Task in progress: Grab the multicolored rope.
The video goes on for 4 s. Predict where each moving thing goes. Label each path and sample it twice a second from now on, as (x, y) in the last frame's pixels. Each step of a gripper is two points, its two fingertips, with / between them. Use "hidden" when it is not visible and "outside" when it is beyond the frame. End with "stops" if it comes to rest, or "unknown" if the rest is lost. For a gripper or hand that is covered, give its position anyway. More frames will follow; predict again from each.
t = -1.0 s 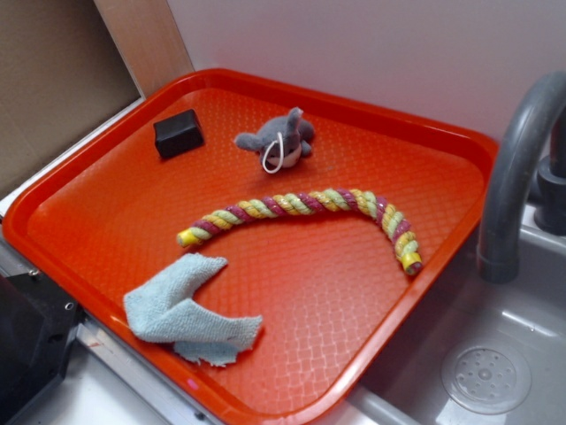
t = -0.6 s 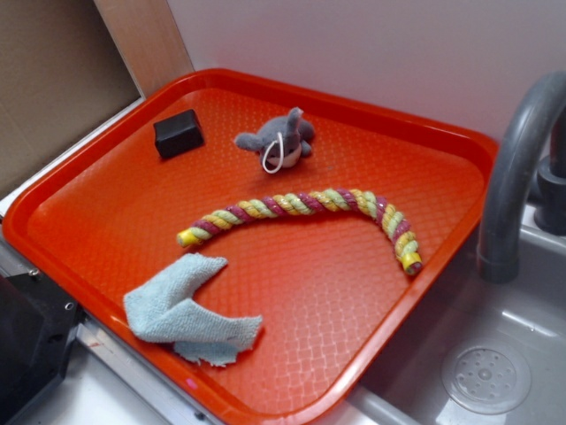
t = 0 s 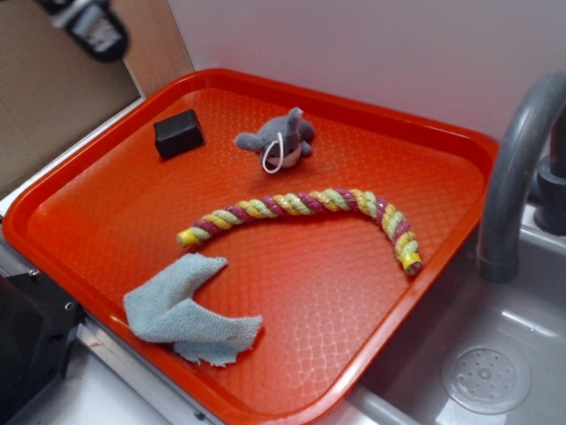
multicolored twisted rope: (305, 205) (305, 205) (305, 205) (305, 205) (306, 206) (278, 170) (233, 109) (187, 49) (159, 12)
robot's right gripper: (123, 19)/(138, 42) (262, 83)/(277, 130) (288, 135)/(304, 190) (293, 165)/(304, 211) (302, 193)/(309, 236) (304, 203)/(308, 229) (270, 175)/(275, 198) (194, 52)/(212, 65) outside

